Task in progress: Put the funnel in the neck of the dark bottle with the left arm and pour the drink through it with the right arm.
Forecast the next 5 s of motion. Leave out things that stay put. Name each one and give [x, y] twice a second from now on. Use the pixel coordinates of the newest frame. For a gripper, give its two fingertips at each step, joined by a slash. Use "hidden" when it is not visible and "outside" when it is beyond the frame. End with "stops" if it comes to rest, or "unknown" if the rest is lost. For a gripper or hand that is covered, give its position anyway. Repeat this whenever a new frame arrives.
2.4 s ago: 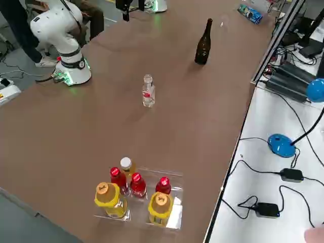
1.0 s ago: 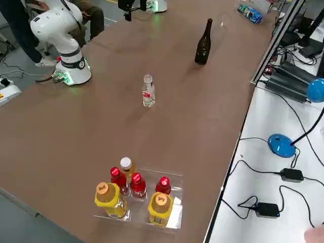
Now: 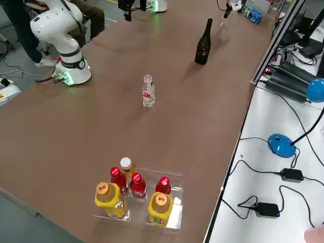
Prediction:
clear funnel: [224, 20] [224, 20] [224, 20] [225, 19] [225, 17] [225, 15] hidden hidden hidden hidden [211, 1]
left gripper: [129, 21]/[143, 11] [129, 21]/[143, 11] [129, 21]/[143, 11] [129, 22]/[143, 12] [129, 23]/[143, 13] [129, 24]/[143, 14] [129, 28]/[144, 17] [130, 31]/[145, 20] [129, 38]/[141, 25] [126, 45]/[135, 30] [126, 56]/[131, 38]
right gripper: [225, 18]/[239, 13] [224, 20]/[236, 16] [224, 19]/[234, 17] [224, 17]/[233, 15] [225, 14]/[232, 12] [226, 12]/[231, 10] outside outside outside outside outside

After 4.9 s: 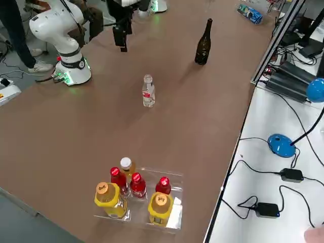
clear funnel: [211, 1] [212, 2] [214, 2] [214, 3] [214, 4] [214, 5] [214, 7] stops
left gripper: [124, 52]/[130, 34] [136, 74]/[137, 55] [148, 96]/[145, 76] [152, 106]/[145, 87] [151, 107]/[141, 92] [150, 109]/[137, 97] [153, 106]/[139, 96] [155, 103]/[141, 94] [155, 101]/[142, 94] [155, 99]/[143, 93] [156, 98]/[144, 92]

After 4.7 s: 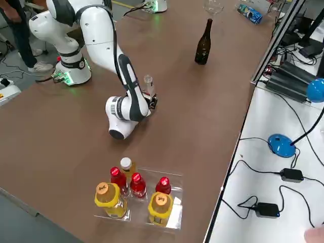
clear plastic bottle with red label: [148, 92] [150, 91] [152, 89] [156, 85] [166, 72] [178, 53] [190, 33] [191, 21] [188, 10] [185, 0] hidden
left gripper: [155, 98]/[143, 93] [157, 97]/[145, 92] [158, 96]/[147, 91] [161, 93]/[151, 86] [171, 78]/[161, 70] [181, 60]/[175, 50] [191, 41]/[190, 29] outside outside outside outside
right gripper: outside outside outside [227, 10]/[219, 1] [226, 18]/[220, 4] [225, 20]/[218, 6] [223, 21]/[214, 7] [220, 20]/[212, 9] [217, 20]/[210, 10] [213, 20]/[208, 12] [213, 19]/[208, 13]

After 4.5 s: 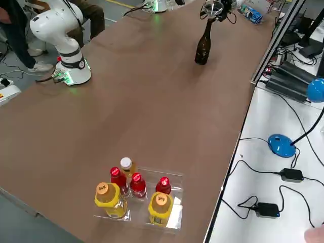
clear plastic bottle with red label: [185, 0] hidden hidden hidden hidden hidden [193, 1] [197, 1] [199, 1] hidden hidden

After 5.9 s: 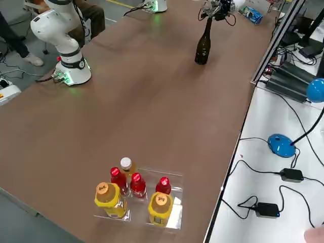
clear plastic bottle with red label: hidden hidden [200, 3] [202, 18] [192, 36] [180, 55] [168, 73] [161, 81] [157, 86] [156, 88] [156, 89]
left gripper: outside outside outside [200, 28]/[199, 16] [192, 43]/[189, 31] [182, 62]/[177, 50] [172, 80]/[165, 69] [166, 87]/[158, 78] [162, 91]/[152, 85] [161, 93]/[150, 88] [161, 94]/[150, 89]
right gripper: [211, 18]/[208, 14] [212, 19]/[207, 13] [214, 20]/[207, 12] [221, 19]/[213, 7] outside outside outside outside outside outside outside

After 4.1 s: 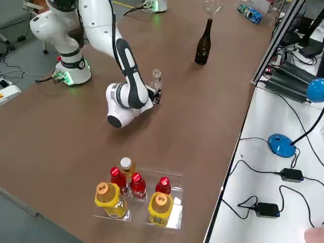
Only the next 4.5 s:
left gripper: [161, 92]/[150, 87] [161, 93]/[150, 88] [160, 94]/[150, 89] [161, 96]/[148, 89] [160, 99]/[146, 90] [157, 104]/[144, 92] [154, 105]/[144, 90] [149, 95]/[151, 76] [144, 69]/[158, 51] [141, 39]/[153, 24]

